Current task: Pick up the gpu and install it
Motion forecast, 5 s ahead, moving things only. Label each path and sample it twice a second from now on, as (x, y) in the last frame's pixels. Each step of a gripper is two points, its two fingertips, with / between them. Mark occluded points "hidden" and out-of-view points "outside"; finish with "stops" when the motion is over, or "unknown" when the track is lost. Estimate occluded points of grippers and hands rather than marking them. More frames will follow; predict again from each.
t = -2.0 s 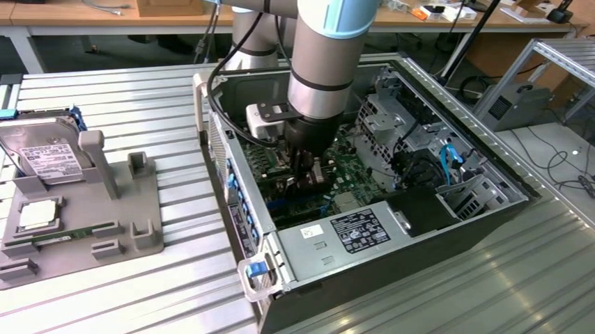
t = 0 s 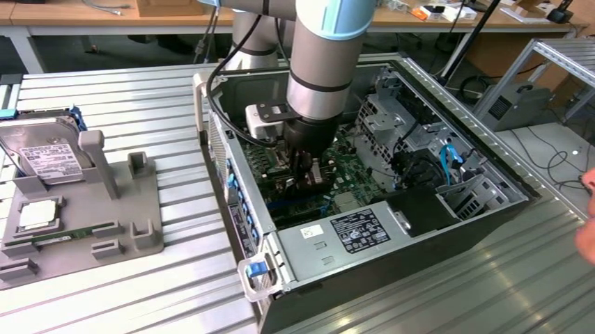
black graphics card: (297, 186) (296, 186) (297, 184) (298, 181) (302, 177) (305, 172) (308, 168) (313, 162) stops
gripper: (296, 186)/(299, 194) (296, 186)/(299, 194) (297, 181)/(300, 189) (297, 181)/(301, 189) (299, 176)/(302, 184) (303, 174)/(306, 181) (305, 170)/(308, 177) (306, 163)/(309, 171) (312, 164)/(316, 171) stops

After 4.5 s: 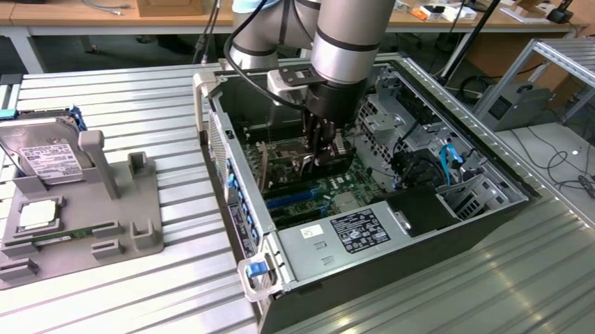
black graphics card: (317, 159) (315, 160) (313, 160) (311, 161) (309, 162) (307, 164) (306, 167) (304, 170) (303, 172) stops
gripper: (311, 161)/(315, 169) (310, 161)/(314, 168) (310, 160)/(314, 168) (309, 161)/(312, 169) (304, 163)/(307, 171) (301, 166)/(304, 174) (300, 169)/(304, 177) (301, 171)/(304, 179) (299, 174)/(303, 181) stops

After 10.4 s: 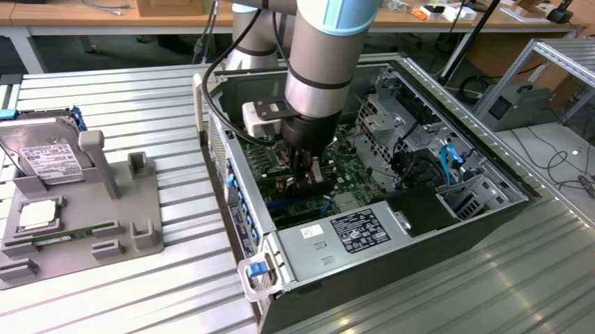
black graphics card: (296, 184) (296, 185) (297, 186) (297, 186) (297, 187) (298, 187) (300, 187) (304, 187) (307, 186) (308, 184) (310, 181)
gripper: (292, 183)/(295, 191) (292, 184)/(295, 192) (293, 185)/(296, 193) (293, 185)/(296, 193) (293, 186)/(296, 194) (294, 186)/(297, 194) (297, 185)/(300, 193) (301, 184)/(304, 192) (304, 184)/(307, 192) (304, 182)/(307, 190) (308, 179)/(311, 187)

